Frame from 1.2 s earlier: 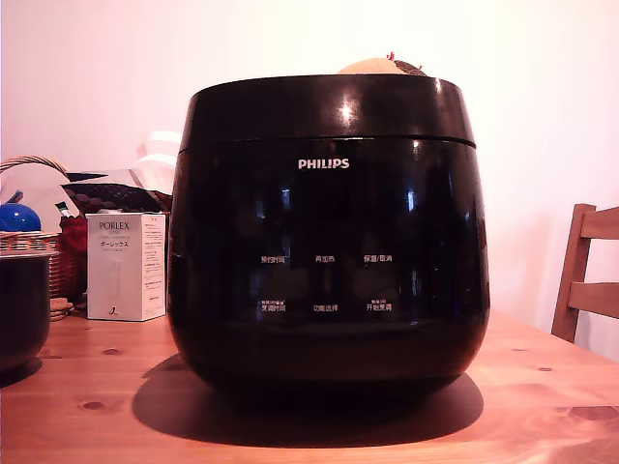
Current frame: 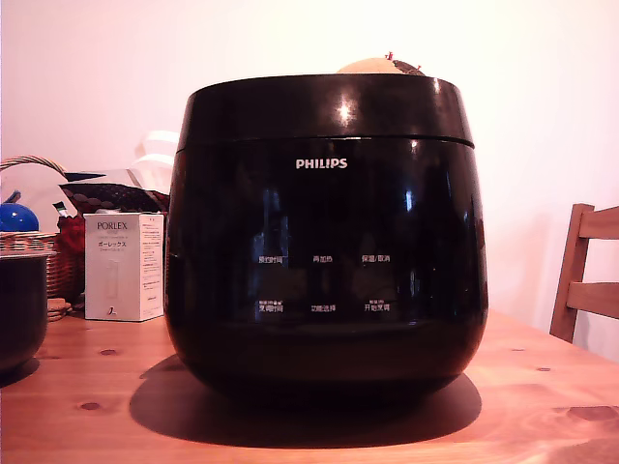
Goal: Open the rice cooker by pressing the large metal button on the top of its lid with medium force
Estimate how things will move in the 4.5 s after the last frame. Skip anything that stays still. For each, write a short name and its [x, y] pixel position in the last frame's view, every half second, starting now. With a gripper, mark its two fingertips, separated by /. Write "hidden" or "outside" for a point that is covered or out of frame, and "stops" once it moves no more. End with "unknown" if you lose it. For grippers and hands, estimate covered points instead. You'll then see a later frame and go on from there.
black rice cooker lid: [326, 109] [326, 109] [326, 109] [326, 109] [326, 109] [326, 109] [326, 109] [326, 94] [325, 70] [327, 60]
black robot gripper: outside outside [249, 12]/[247, 14] [320, 30]/[317, 33] [332, 69]/[329, 71] [331, 86]/[328, 88] [342, 84]/[339, 86] outside outside outside

